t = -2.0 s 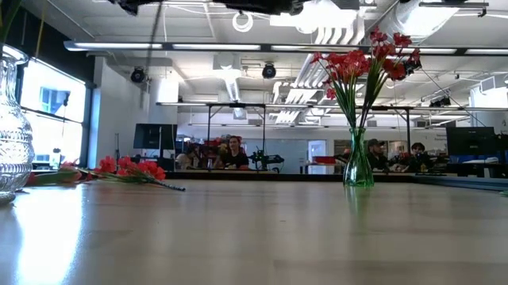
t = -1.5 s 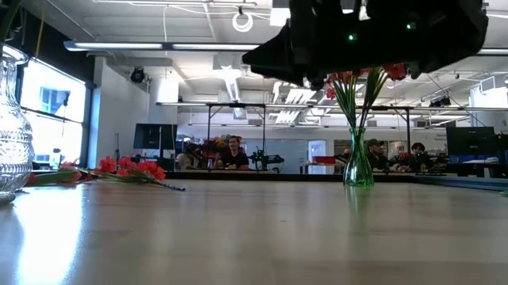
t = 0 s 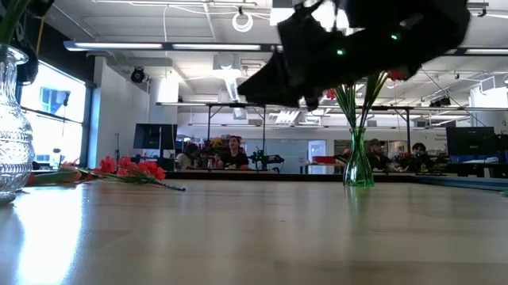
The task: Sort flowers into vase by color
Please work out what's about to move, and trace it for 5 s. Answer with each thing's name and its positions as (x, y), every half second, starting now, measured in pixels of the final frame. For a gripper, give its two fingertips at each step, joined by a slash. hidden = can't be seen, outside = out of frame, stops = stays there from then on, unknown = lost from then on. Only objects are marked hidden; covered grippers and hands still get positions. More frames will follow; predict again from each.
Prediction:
red flower sprig: (131, 173) (131, 173) (133, 173) (161, 175) (254, 180) (333, 181) (330, 180) (327, 180) (321, 114) (315, 49) (353, 19)
robot's right gripper: (238, 91)/(245, 98) (164, 130)/(180, 132) (145, 172)/(161, 170) (206, 191)/(206, 190) (336, 187)/(337, 187) (374, 176)/(387, 179) (355, 186)/(364, 185) (354, 180)/(362, 179) (351, 202)/(357, 201) (311, 104)/(311, 104) (350, 31)/(350, 31)

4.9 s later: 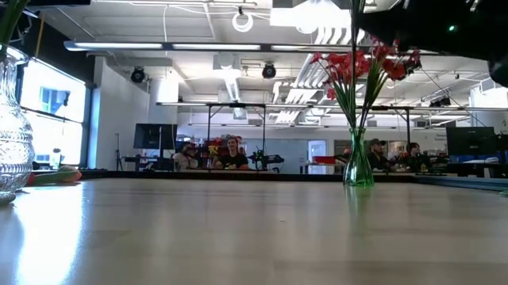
red flower sprig: (354, 16) (351, 33) (348, 51) (345, 69) (342, 87) stops
pink tulip with green leaves: (505, 193) (505, 193) (505, 193) (505, 193) (505, 193) (505, 193) (505, 193) (505, 193) (500, 191) (493, 189) (487, 187)
robot's left gripper: outside (102, 5)/outside stops
robot's right gripper: (351, 21)/(351, 21) (349, 45)/(349, 45) (343, 62)/(344, 61) (342, 75)/(346, 75) (337, 85)/(349, 86) (354, 73)/(368, 74) (379, 30)/(393, 35) (433, 37)/(429, 69) outside outside outside

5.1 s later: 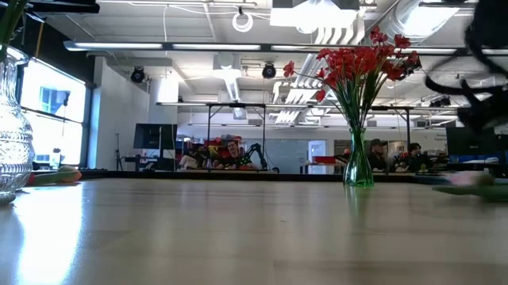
pink tulip with green leaves: (486, 187) (341, 44) hidden (164, 24) (165, 28) (164, 30) (164, 32) (99, 19) hidden hidden hidden
robot's left gripper: (101, 5)/outside outside outside outside outside outside (188, 1)/outside outside outside outside outside
robot's right gripper: outside (327, 18)/(327, 18) outside outside outside outside outside outside (210, 22)/(212, 34) (242, 1)/(242, 14) outside

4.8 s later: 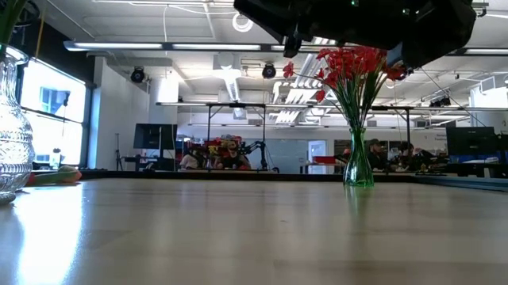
robot's right gripper: outside/(235, 3) outside outside/(226, 1) outside/(225, 2) outside/(225, 3) outside/(225, 7) outside/(225, 11) (223, 1)/(224, 14) (223, 2)/(224, 15) (222, 3)/(223, 17) outside/(222, 4)

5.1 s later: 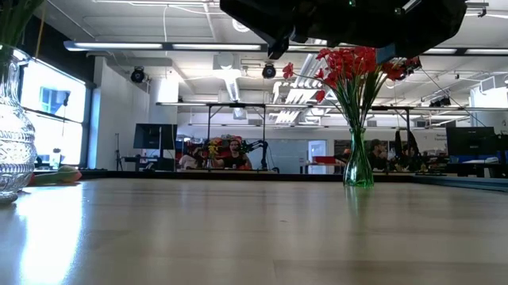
pink tulip with green leaves: (14, 30) (14, 30) (14, 30) (14, 30) (14, 30) (14, 30) (14, 30) (26, 34) (33, 36) stops
red flower sprig: hidden hidden hidden hidden hidden hidden (29, 180) (41, 178) (65, 158) (95, 55) (106, 20)
clear patterned glass vase: (12, 131) (12, 131) (12, 131) (12, 131) (12, 131) (12, 131) (12, 131) (18, 132) stops
tulip with long green stem: (8, 32) (8, 32) (8, 32) (8, 32) (8, 32) (8, 32) (8, 32) (20, 36) (27, 38) stops
robot's right gripper: outside/(222, 4) outside (353, 80)/(338, 89) (305, 64)/(295, 71) (303, 60)/(293, 69) (303, 58)/(291, 66) (303, 58)/(291, 65) (302, 56)/(291, 65) (316, 72)/(305, 80) (324, 59)/(311, 70) (272, 25)/(266, 39)

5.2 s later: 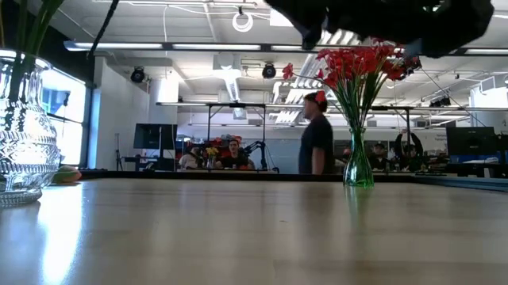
pink tulip with green leaves: (33, 36) (41, 36) (49, 38) (32, 36) (32, 36) (36, 35) (42, 34) stops
red flower sprig: (106, 24) (123, 24) (136, 21) (116, 13) (133, 14) (191, 16) (263, 16) (338, 20) (388, 33) (391, 40) (381, 46)
tulip with long green stem: (27, 38) (34, 38) (44, 40) (27, 38) (26, 38) (30, 38) (37, 38) stops
robot's right gripper: outside outside outside outside outside outside outside outside (365, 13)/(365, 14) outside/(377, 0) (376, 31)/(376, 31)

